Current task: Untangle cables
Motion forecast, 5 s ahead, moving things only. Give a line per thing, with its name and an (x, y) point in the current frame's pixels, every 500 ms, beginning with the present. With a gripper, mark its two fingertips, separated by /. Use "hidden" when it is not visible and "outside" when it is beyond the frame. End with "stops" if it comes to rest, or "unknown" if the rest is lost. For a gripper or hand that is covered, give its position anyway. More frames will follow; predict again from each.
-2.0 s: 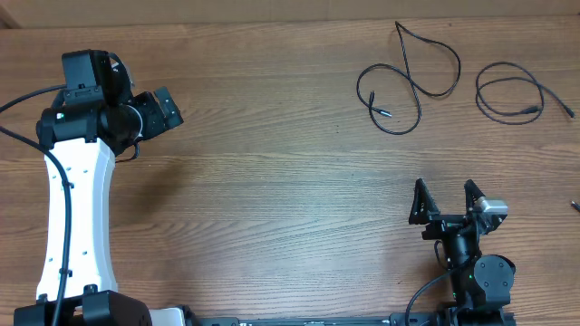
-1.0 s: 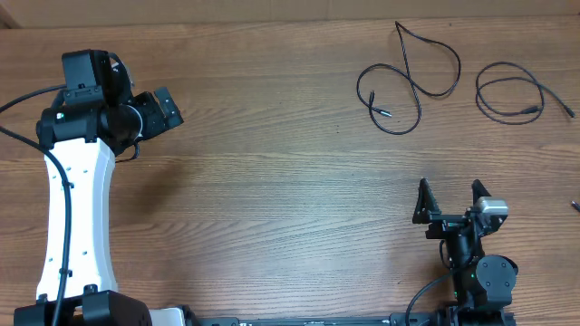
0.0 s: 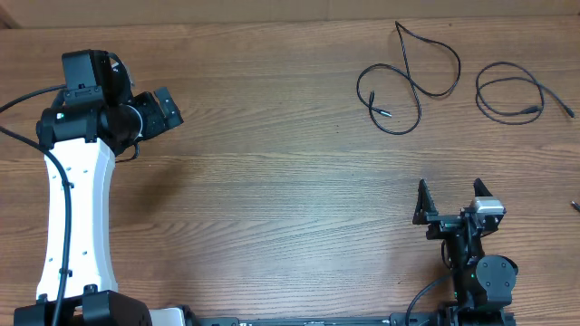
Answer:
robot's left gripper: (136, 132)/(177, 110) (136, 107)/(178, 88) (131, 99)/(181, 95) (135, 138)/(187, 136) (141, 137)/(191, 134) (142, 138)/(191, 134) (141, 138)/(190, 134) (135, 141)/(188, 141) (125, 166)/(189, 176) (123, 232)/(195, 254) (153, 307)/outside

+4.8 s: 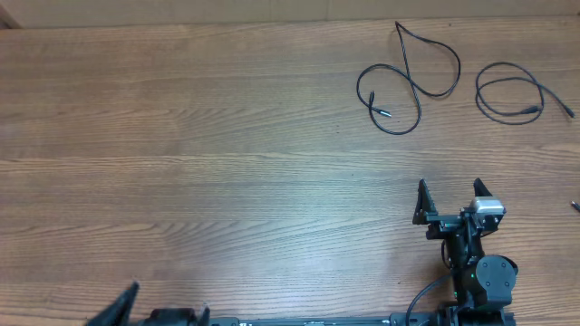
robot's left gripper: (142, 282)/(207, 306) (151, 318)/outside (153, 318)/outside (117, 236)/(185, 246) (157, 185)/(209, 191) (166, 188)/(215, 196) (165, 188)/(215, 195) (165, 188)/(215, 195) (165, 187)/(214, 195) (165, 187)/(214, 195) (159, 190)/(208, 191)
robot's right gripper: (424, 182)/(474, 181) (424, 182)/(474, 181) (424, 182)/(474, 181) (425, 182)/(475, 181) (426, 182)/(476, 181) (414, 184)/(463, 180) (410, 186)/(458, 179) stops

